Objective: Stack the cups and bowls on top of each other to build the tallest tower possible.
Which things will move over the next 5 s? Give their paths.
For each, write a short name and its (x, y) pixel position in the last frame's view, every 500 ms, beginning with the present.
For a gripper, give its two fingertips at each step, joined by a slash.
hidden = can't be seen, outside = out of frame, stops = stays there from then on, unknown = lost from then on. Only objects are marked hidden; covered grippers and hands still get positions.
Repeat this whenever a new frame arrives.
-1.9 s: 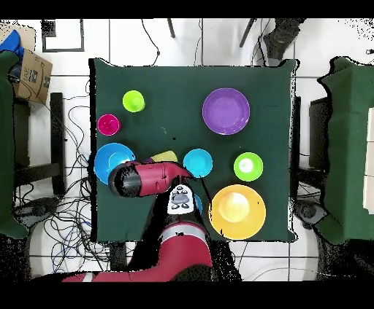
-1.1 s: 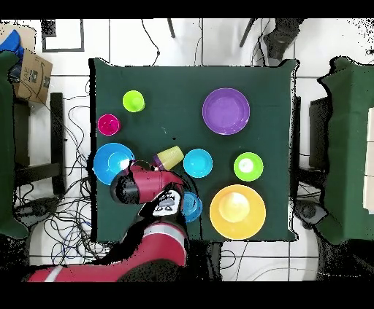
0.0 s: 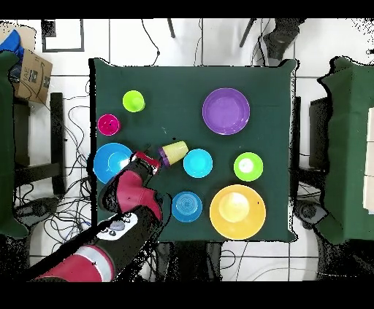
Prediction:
nested yellow and purple cups: (174, 153) (175, 151) (178, 150) (180, 150) (183, 150) (186, 150) (187, 150) (186, 149) (185, 148) (174, 148) (159, 153)
small light blue bowl: (198, 163) (198, 163) (199, 163) (200, 163) (201, 164) (204, 165) stops
gripper: (153, 145)/(162, 151) (155, 140)/(164, 145) (160, 141)/(169, 147) (169, 140)/(177, 147) (176, 143)/(177, 144) (179, 144)/(179, 144) (179, 144)/(179, 144) (177, 145)/(177, 145) (175, 144)/(175, 144) (163, 144)/(163, 144) (148, 150)/(148, 150)

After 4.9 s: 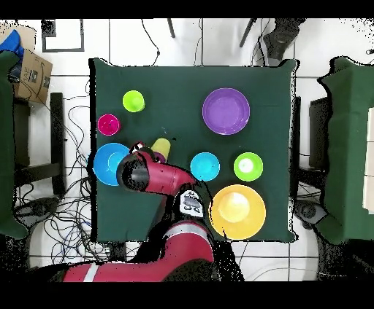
nested yellow and purple cups: (160, 152) (150, 164) (148, 178) (147, 191) (150, 187) (147, 185) (144, 186) (143, 182) (143, 175) (143, 166) (144, 161)
gripper: (147, 151)/(147, 151) (139, 164)/(139, 164) (140, 179)/(140, 179) (142, 184)/(142, 184) (145, 178)/(145, 178) (142, 178)/(142, 178) (140, 179)/(140, 179) (139, 173)/(139, 173) (139, 164)/(139, 164) (139, 154)/(139, 154) (139, 149)/(139, 149)

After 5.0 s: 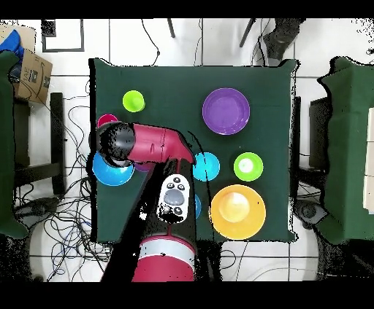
nested yellow and purple cups: (144, 161) (143, 159) (140, 159) (134, 159) (128, 150) (127, 146) (122, 145) (115, 143) (114, 138) (119, 132) hidden
gripper: (139, 150)/(139, 150) (138, 150)/(138, 150) (136, 150)/(136, 150) (130, 148)/(130, 148) (126, 141)/(126, 141) (126, 139)/(126, 139) (120, 140)/(120, 140) (112, 140)/(112, 140) (110, 141)/(110, 141) (122, 133)/(122, 133) (126, 122)/(126, 122)

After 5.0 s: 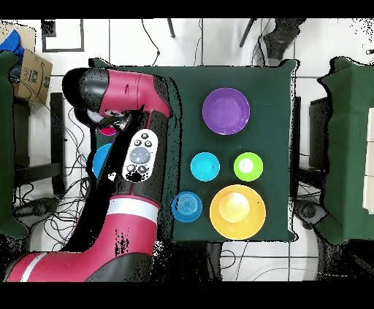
nested yellow and purple cups: hidden hidden hidden hidden (111, 115) (110, 110) (116, 106) (120, 105) stops
gripper: (126, 122)/(126, 122) (122, 116)/(122, 116) (119, 115)/(119, 115) (115, 113)/(115, 113) (108, 108)/(108, 108) (107, 100)/(107, 100) (115, 96)/(115, 96) stops

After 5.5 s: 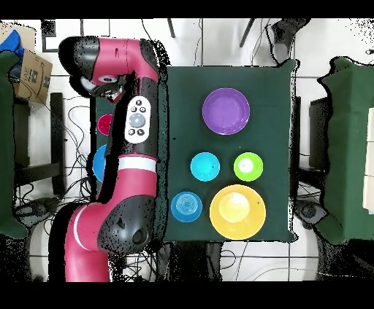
gripper: (115, 93)/(122, 101) (115, 93)/(123, 101) (116, 90)/(123, 98) (118, 85)/(125, 94) (118, 83)/(126, 92) (117, 85)/(125, 94) (116, 85)/(123, 94) (114, 84)/(122, 93) (115, 85)/(123, 94) (117, 90)/(124, 99) (118, 90)/(125, 99)

